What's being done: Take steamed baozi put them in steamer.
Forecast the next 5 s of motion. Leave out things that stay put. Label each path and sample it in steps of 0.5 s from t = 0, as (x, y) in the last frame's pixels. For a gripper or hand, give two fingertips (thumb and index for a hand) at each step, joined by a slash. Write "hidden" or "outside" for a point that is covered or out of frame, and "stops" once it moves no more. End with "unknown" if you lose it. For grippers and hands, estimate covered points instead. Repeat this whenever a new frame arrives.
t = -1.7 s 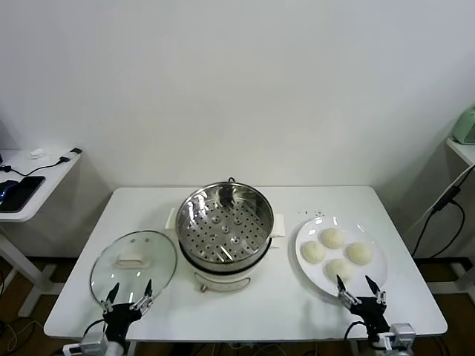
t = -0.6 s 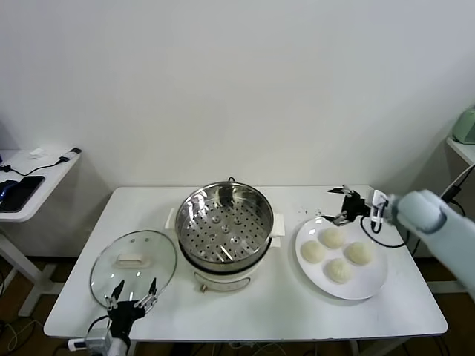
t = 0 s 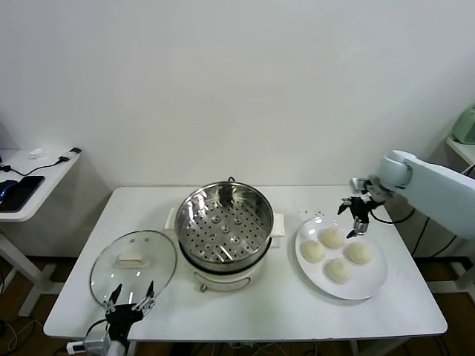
white baozi: (332, 238) (332, 238) (325, 228) (308, 206) (292, 184) (266, 189) (238, 201) (228, 208) stops
robot's right gripper: (337, 217)/(345, 240) (332, 224)/(338, 246) (330, 228)/(334, 247) (330, 219)/(335, 236) (278, 174)/(290, 191) (227, 191)/(248, 199) (221, 205)/(241, 208) (215, 207)/(240, 211) (229, 183)/(256, 191) (313, 190)/(333, 213) (325, 232)/(335, 258)

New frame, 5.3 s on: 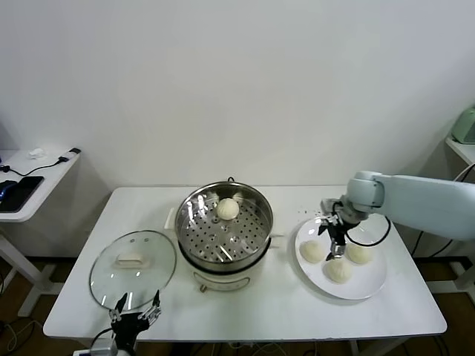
white baozi: (312, 251) (312, 251) (310, 244) (300, 217) (256, 198) (211, 215) (201, 225) stops
robot's left gripper: (125, 291)/(156, 288) (126, 292)/(157, 288) (126, 293)/(157, 289) (129, 291)/(160, 288) (130, 288)/(161, 285) (132, 287)/(163, 285) (133, 288)/(164, 286) (132, 289)/(163, 286) (133, 284)/(164, 282) (132, 285)/(163, 283) (132, 288)/(163, 286)
robot's right gripper: (319, 237)/(325, 262) (313, 239)/(317, 263) (310, 236)/(313, 256) (297, 196)/(303, 217) (230, 187)/(234, 209) (204, 207)/(205, 228) (201, 214)/(202, 237) (212, 197)/(216, 223) (307, 191)/(316, 217) (342, 238)/(351, 265) (343, 254)/(350, 281)

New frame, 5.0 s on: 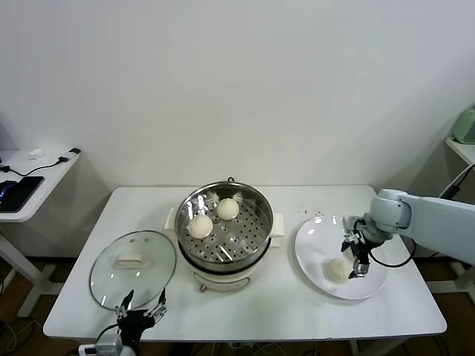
white baozi: (338, 270) (340, 268) (341, 267) (299, 242) (256, 216) (232, 234) (221, 248) stops
robot's right gripper: (343, 254)/(350, 281) (338, 258)/(344, 285) (338, 256)/(343, 277) (313, 194)/(324, 214) (240, 206)/(263, 219) (217, 240)/(242, 245) (208, 251)/(234, 254) (210, 235)/(240, 240) (271, 181)/(296, 198) (345, 215)/(359, 240) (360, 236)/(369, 261)

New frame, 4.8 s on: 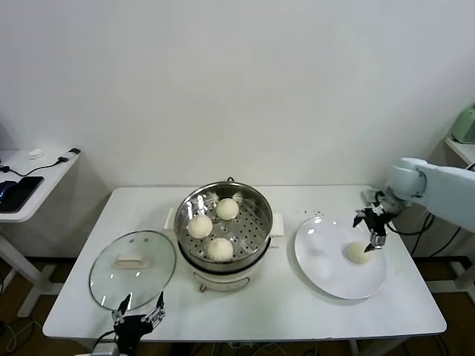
white baozi: (359, 253) (359, 253) (356, 246) (345, 233) (297, 209) (253, 214) (246, 224) stops
robot's left gripper: (129, 292)/(161, 289) (129, 295)/(161, 292) (130, 295)/(161, 292) (132, 293)/(164, 291) (137, 289)/(169, 288) (136, 288)/(168, 286) (136, 288)/(167, 286) (136, 288)/(167, 286) (132, 280)/(164, 278) (126, 265)/(158, 265) (119, 260)/(152, 261)
robot's right gripper: (357, 230)/(367, 255) (359, 240)/(366, 264) (358, 243)/(364, 263) (344, 223)/(350, 244) (287, 194)/(293, 217) (252, 207)/(257, 229) (248, 216)/(252, 237) (244, 215)/(250, 240) (238, 168)/(236, 195) (286, 138)/(270, 159) (330, 166)/(306, 178)

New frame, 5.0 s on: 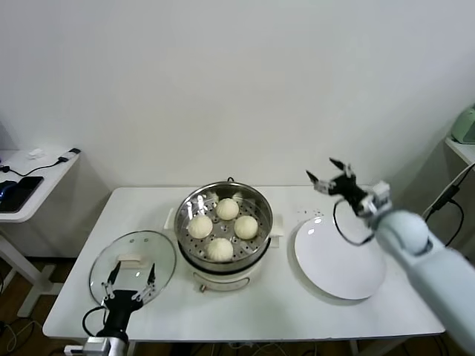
glass lid with white handle: (133, 270) (133, 270) (133, 270) (133, 270) (133, 270) (133, 270) (128, 268) (133, 260) (159, 245) (185, 229) (207, 221)
robot's left gripper: (119, 260)/(152, 261) (91, 252)/(129, 253) (107, 253)/(132, 266) (114, 254)/(127, 269) (117, 244)/(127, 259) (121, 247)/(127, 256) (125, 250)/(125, 252) (104, 240)/(105, 241) (92, 205)/(93, 207) (151, 196)/(152, 198) (204, 194)/(205, 196)
robot's right gripper: (330, 166)/(306, 178) (348, 239)/(322, 243) (355, 260)/(328, 261) (359, 264)/(331, 264) (362, 266)/(333, 265) (360, 267)/(332, 267) (356, 268)/(327, 268) (359, 267)/(330, 267) (361, 267)/(331, 267) (359, 268)/(329, 269) (364, 271)/(335, 272)

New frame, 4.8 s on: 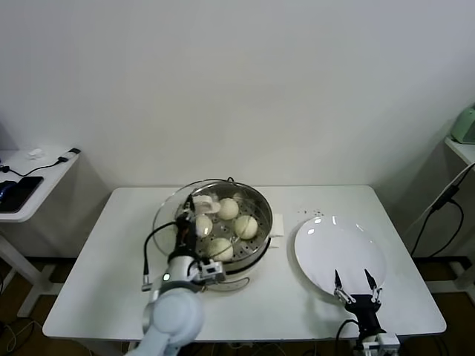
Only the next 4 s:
glass lid with white handle: (200, 220) (217, 222) (225, 222) stops
human hand: outside outside outside outside (19, 183)/(37, 179) (11, 193)/(25, 185) outside outside outside
robot's left gripper: (186, 194)/(187, 196) (221, 193)/(222, 195) (219, 197)/(219, 199) (217, 198)/(218, 201) (216, 192)/(223, 208) (161, 194)/(190, 210) (116, 227)/(149, 231) (116, 249)/(146, 249) (117, 253)/(146, 252)
robot's right gripper: (362, 271)/(332, 271) (367, 272)/(337, 272) (368, 269)/(338, 269) (366, 269)/(336, 269) (362, 268)/(332, 269) (363, 262)/(333, 262) stops

